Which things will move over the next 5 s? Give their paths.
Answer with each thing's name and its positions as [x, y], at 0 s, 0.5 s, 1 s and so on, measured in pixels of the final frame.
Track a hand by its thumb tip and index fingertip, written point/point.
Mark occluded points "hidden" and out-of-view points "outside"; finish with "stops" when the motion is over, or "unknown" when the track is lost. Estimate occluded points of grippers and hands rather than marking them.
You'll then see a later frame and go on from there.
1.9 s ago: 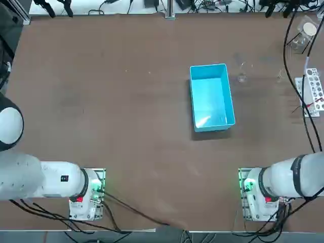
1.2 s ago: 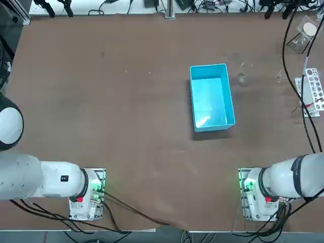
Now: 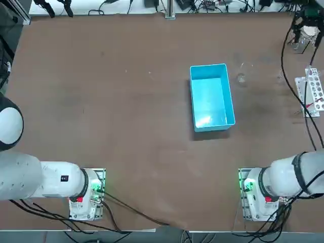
right robot hand: [296, 42]/[316, 46] [301, 54]/[316, 61] [305, 74]/[319, 78] [306, 87]/[318, 90] [306, 90]/[317, 91] [306, 91]/[316, 91] [308, 92]/[317, 92] [310, 92]/[316, 92] [310, 90]/[315, 90] stops

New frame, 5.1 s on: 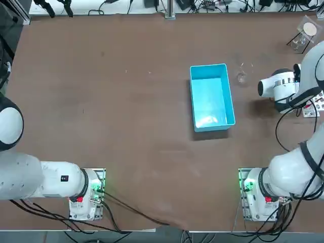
right robot hand: [309, 89]/[314, 89] [310, 86]/[315, 86] [313, 80]/[318, 80] [312, 71]/[317, 71] [301, 60]/[306, 61] [291, 50]/[296, 51] [272, 51]/[277, 53] [263, 51]/[268, 53] [259, 51]/[264, 53] [257, 56]/[262, 58] [254, 60]/[259, 62]

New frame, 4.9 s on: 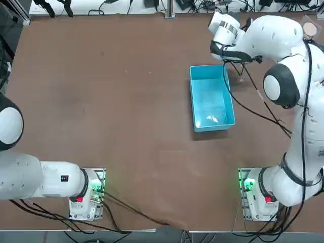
right robot hand: [255, 59]/[260, 61] [253, 62]/[258, 64] [251, 64]/[258, 66] [256, 63]/[266, 66] [270, 61]/[282, 64] [284, 58]/[298, 63] [299, 75]/[312, 77] [303, 89]/[315, 91] [303, 95]/[315, 96] [305, 98]/[316, 99] [308, 100]/[318, 100]

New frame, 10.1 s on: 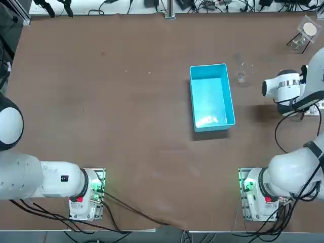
right robot hand: [314, 98]/[318, 97] [315, 97]/[319, 96] [315, 96]/[319, 96] [316, 96]/[320, 95] [317, 91]/[321, 90] [314, 80]/[318, 80] [302, 63]/[306, 63] [298, 62]/[302, 62] [294, 61]/[298, 62] [291, 61]/[295, 62] [289, 63]/[293, 64]

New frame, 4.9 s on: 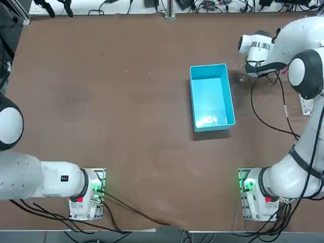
red plastic spatula: [289, 67] [288, 68] [287, 71] [286, 72] [281, 77] stops
right robot hand: [290, 63]/[294, 63] [289, 64]/[293, 65] [287, 65]/[294, 66] [285, 64]/[294, 65] [283, 59]/[299, 63] [285, 57]/[300, 66] [286, 55]/[301, 58] [280, 47]/[296, 49] [273, 40]/[291, 41] [271, 29]/[290, 29] [273, 16]/[292, 14]

